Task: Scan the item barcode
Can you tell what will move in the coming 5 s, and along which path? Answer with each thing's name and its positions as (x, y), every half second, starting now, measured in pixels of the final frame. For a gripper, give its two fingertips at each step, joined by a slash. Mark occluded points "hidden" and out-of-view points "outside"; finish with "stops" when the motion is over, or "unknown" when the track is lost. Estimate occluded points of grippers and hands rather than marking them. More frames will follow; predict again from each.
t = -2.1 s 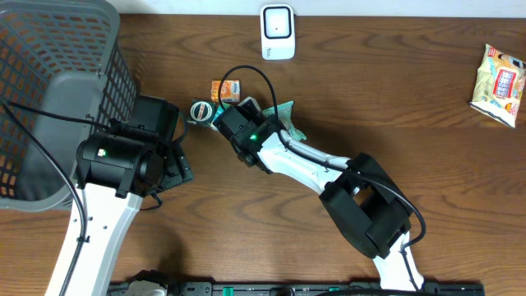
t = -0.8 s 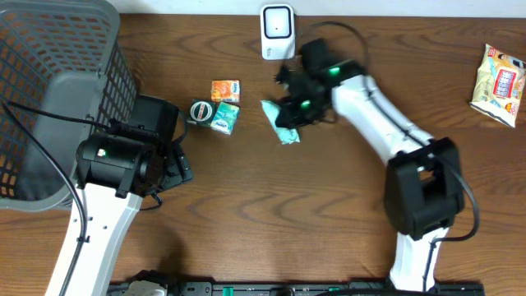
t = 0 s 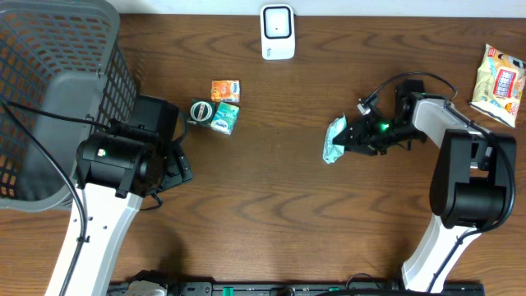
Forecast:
mint green wipes packet: (334, 140) (338, 144) (335, 143) (329, 144) (322, 146) (322, 146) (320, 138) (315, 119) (311, 100) (309, 94) (309, 95)
robot's right gripper: (336, 142)/(343, 147) (356, 135)/(371, 141) (349, 134)/(363, 138) (309, 128)/(323, 129) (321, 139)/(340, 142) (325, 145)/(351, 150) (324, 143)/(332, 146) (322, 135)/(322, 135) (323, 90)/(323, 90) (323, 84)/(323, 84) (323, 84)/(323, 84)

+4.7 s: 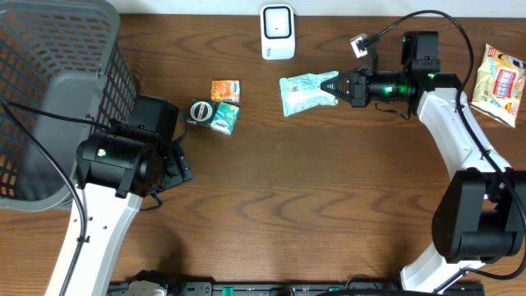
mint green wipes packet: (309, 94) (309, 95) (309, 95) (306, 111) (318, 149) (323, 156) (325, 156) (322, 154) (320, 150) stops
robot's right gripper: (323, 84)/(323, 84) (323, 86)/(323, 86) (324, 87)/(324, 87) (318, 99)/(318, 99) (329, 137)/(333, 136) (319, 127)/(342, 129) (332, 166)/(334, 166) (341, 171)/(343, 171) (324, 131)/(337, 134) (317, 136)/(338, 136) (314, 141)/(332, 139)

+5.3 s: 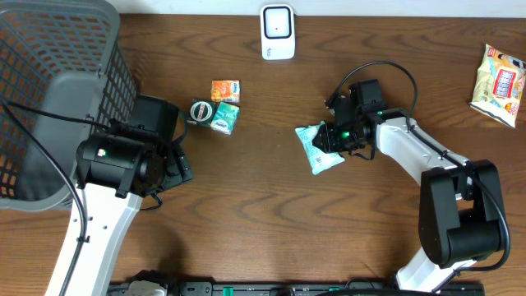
mint green wipes packet: (320, 147) (312, 149) (311, 150) (312, 150) (313, 150) (318, 150) (320, 150) (320, 148) (331, 137) (337, 143) (338, 150)
robot's right gripper: (314, 143)/(325, 142) (312, 151)/(323, 152) (321, 145)/(336, 148) (316, 146)/(327, 148) (319, 147)/(319, 147) (335, 136)/(335, 136) (326, 139)/(349, 143) (320, 152)/(320, 152) (333, 137)/(333, 137) (346, 136)/(346, 136) (322, 155)/(332, 150)

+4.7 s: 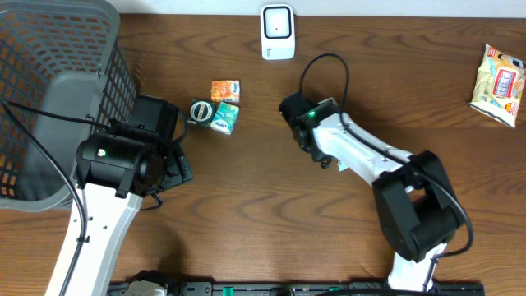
mint green wipes packet: (338, 150) (338, 150) (339, 151) (339, 152) (315, 142) (290, 132) (300, 137) (313, 143) stops
robot's right gripper: (343, 144)/(344, 144) (309, 154)/(320, 148) (312, 148)/(329, 141) (329, 151)/(345, 145) (343, 146)/(343, 146) (279, 119)/(279, 119) (302, 137)/(308, 141) (322, 123)/(337, 128) (305, 141)/(324, 140) (299, 143)/(313, 141) (299, 146)/(312, 143)

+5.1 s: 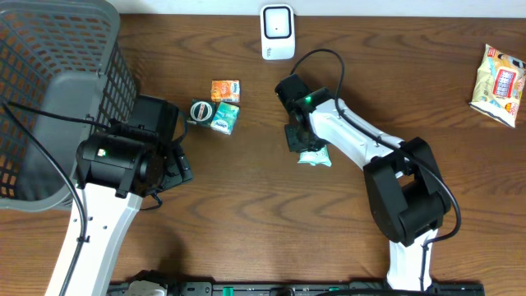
mint green wipes packet: (313, 143) (304, 123) (276, 100) (259, 86) (259, 86) (259, 86) (259, 86) (265, 85) (277, 53) (279, 16) (293, 20)
robot's right gripper: (304, 145)/(310, 144) (296, 119)/(296, 119) (276, 37)/(276, 37) (275, 47)/(284, 44) (252, 89)/(267, 88) (258, 83)/(271, 83) (260, 84)/(273, 84) (270, 85)/(270, 85) (293, 38)/(293, 38) (287, 13)/(287, 13) (289, 23)/(289, 23)

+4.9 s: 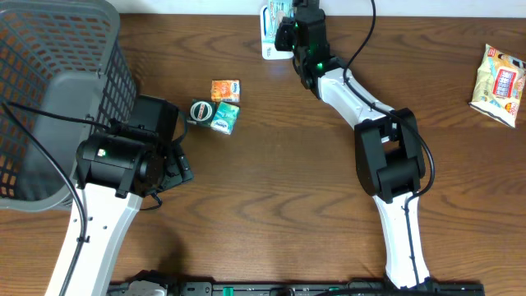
mint green wipes packet: (279, 19) (348, 22) (406, 58) (463, 94) stops
small teal tissue pack: (225, 118) (225, 118) (225, 118) (225, 118) (225, 118) hidden hidden hidden hidden hidden (276, 123)
robot's right gripper: (287, 20)/(287, 20) (371, 20)/(371, 20) (459, 60)/(494, 65) (401, 63)/(427, 70) (278, 75)/(300, 74) (223, 106)/(223, 106) (240, 126)/(240, 126) (267, 118)/(275, 115) (253, 133)/(266, 127) (265, 133)/(265, 133) (271, 123)/(271, 123)

